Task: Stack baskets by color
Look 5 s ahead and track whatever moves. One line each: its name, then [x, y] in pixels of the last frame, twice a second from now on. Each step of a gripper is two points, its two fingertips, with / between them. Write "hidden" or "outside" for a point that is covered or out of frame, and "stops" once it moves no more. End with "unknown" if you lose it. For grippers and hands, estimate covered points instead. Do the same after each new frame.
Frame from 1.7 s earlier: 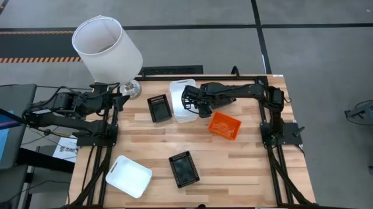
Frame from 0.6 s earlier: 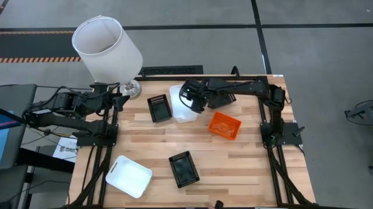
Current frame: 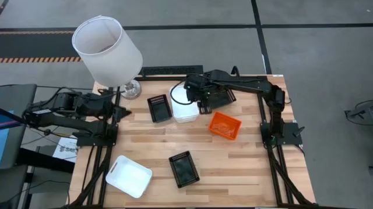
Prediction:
white plastic basket: [129, 176] [129, 176] [129, 176] [146, 173] [167, 168] [184, 164] [184, 164] [184, 164] [186, 161] [186, 121] [186, 100]
black mesh basket: [184, 169] [184, 169] [184, 169] [200, 167] [220, 164] [236, 162] stops
robot's left gripper: [126, 109]/[132, 112] [136, 141]/[137, 150] [138, 155]/[135, 165] [143, 159]/[139, 169] [167, 150]/[166, 159] [184, 136]/[183, 145] [162, 121]/[165, 130] [139, 101]/[144, 108] [137, 105]/[141, 113] [132, 104]/[137, 112] [129, 98]/[134, 106]
robot's right gripper: [200, 104]/[199, 95] [209, 122]/[210, 114] [216, 123]/[216, 114] [225, 117]/[225, 108] [229, 116]/[229, 106] [226, 114]/[226, 105] [203, 129]/[206, 121] [191, 154]/[192, 146] [188, 153]/[188, 151] [186, 127]/[186, 127] [194, 97]/[194, 97]

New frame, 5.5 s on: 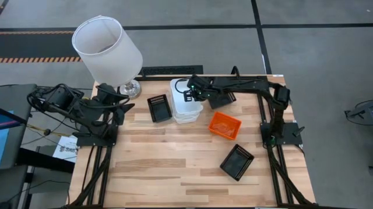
black mesh basket: [237, 163] [237, 163] [237, 163] [237, 163] [237, 163] [237, 163] [237, 163] [235, 165] [226, 129] [224, 100] [221, 95]
robot's right gripper: [194, 98]/[194, 98] [193, 96]/[194, 96] [192, 96]/[195, 96] [191, 98]/[198, 97] [222, 110]/[229, 105] [245, 145]/[251, 140] [244, 153]/[249, 147] [245, 156]/[246, 156] [236, 128]/[237, 128] [234, 93]/[234, 93] [228, 93]/[228, 93]

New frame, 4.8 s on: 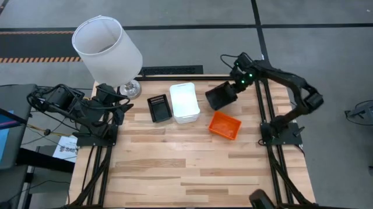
black mesh basket: [160, 108] [160, 108] [160, 108] [160, 108] [160, 108] [160, 108] [159, 116] [159, 130] [163, 138] [165, 142] [169, 145]
robot's left gripper: [127, 97]/[133, 104] [127, 97]/[133, 104] [127, 97]/[133, 103] [127, 97]/[132, 104] [126, 97]/[132, 104] [150, 111]/[156, 119] [162, 112]/[165, 119] [163, 137]/[165, 144] [191, 137]/[192, 141] [152, 123]/[156, 130] [144, 124]/[151, 127]
robot's right gripper: [230, 93]/[231, 93] [230, 91]/[230, 90] [232, 91]/[232, 91] [231, 92]/[234, 92] [230, 83]/[233, 83] [224, 76]/[227, 75] [222, 86]/[225, 84] [222, 89]/[224, 87] [219, 96]/[221, 94] [218, 114]/[221, 111] [218, 123]/[220, 120]

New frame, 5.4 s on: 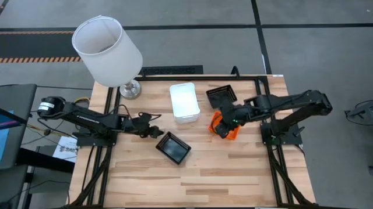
black mesh basket: [173, 148] [173, 148] [173, 148] [173, 148] [173, 148] [174, 148] [175, 147] [176, 146] [174, 144] [170, 141] [187, 115]
robot's left gripper: [159, 132]/[163, 133] [166, 133]/[170, 135] [150, 128]/[156, 132] [148, 130]/[154, 134] [151, 120]/[155, 123] [143, 110]/[147, 113] [142, 110]/[146, 114] [141, 109]/[145, 113] [140, 108]/[143, 111] [140, 108]/[143, 111] [132, 102]/[134, 104]
robot's right gripper: [218, 126]/[221, 123] [203, 136]/[206, 133] [186, 139]/[190, 136] [184, 139]/[187, 136] [179, 134]/[182, 131] [179, 141]/[182, 137] [181, 142]/[183, 139] [185, 141]/[185, 141] [182, 140]/[182, 140] [177, 135]/[178, 134] [185, 124]/[185, 124]

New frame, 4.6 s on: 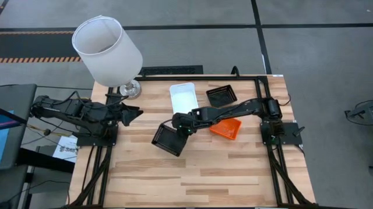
black mesh basket: [170, 140] [192, 109] [214, 77] [230, 58] [224, 82] [223, 94] stops
robot's left gripper: [140, 108]/[143, 111] [130, 100]/[132, 102] [129, 97]/[131, 99] [128, 96]/[131, 98] [127, 96]/[131, 98] [127, 96]/[130, 98] [126, 95]/[130, 96] [126, 95]/[130, 96] [127, 94]/[130, 96] [130, 94]/[130, 97] [124, 85]/[121, 89]
robot's right gripper: [178, 134]/[178, 134] [190, 119]/[190, 119] [225, 65]/[225, 65] [243, 54]/[243, 54] [229, 76]/[230, 76] [226, 86]/[226, 85] [225, 88]/[224, 86] [224, 86]/[223, 80] [218, 61]/[219, 53] [235, 63]/[233, 54] [238, 69]/[236, 60]

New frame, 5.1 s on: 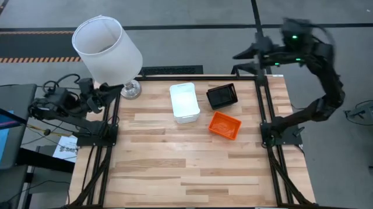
black mesh basket: [222, 95] [222, 95] [222, 95] [222, 95] [223, 96] [225, 100] stops
robot's left gripper: [124, 86]/[122, 90] [130, 93]/[132, 96] [131, 94]/[134, 97] [131, 94]/[134, 97] [131, 94]/[134, 97] [131, 94]/[134, 97] [131, 94]/[134, 98] [131, 94]/[134, 98] [129, 91]/[131, 94] [128, 90]/[131, 92] [129, 95]/[130, 101]
robot's right gripper: [233, 67]/[233, 58] [218, 79]/[219, 74] [230, 81]/[233, 79] [235, 85]/[238, 83] [230, 91]/[233, 89] [233, 90]/[233, 90] [232, 92]/[233, 91] [230, 90]/[234, 85] [226, 66]/[229, 62] [251, 88]/[250, 79] [234, 106]/[231, 98]

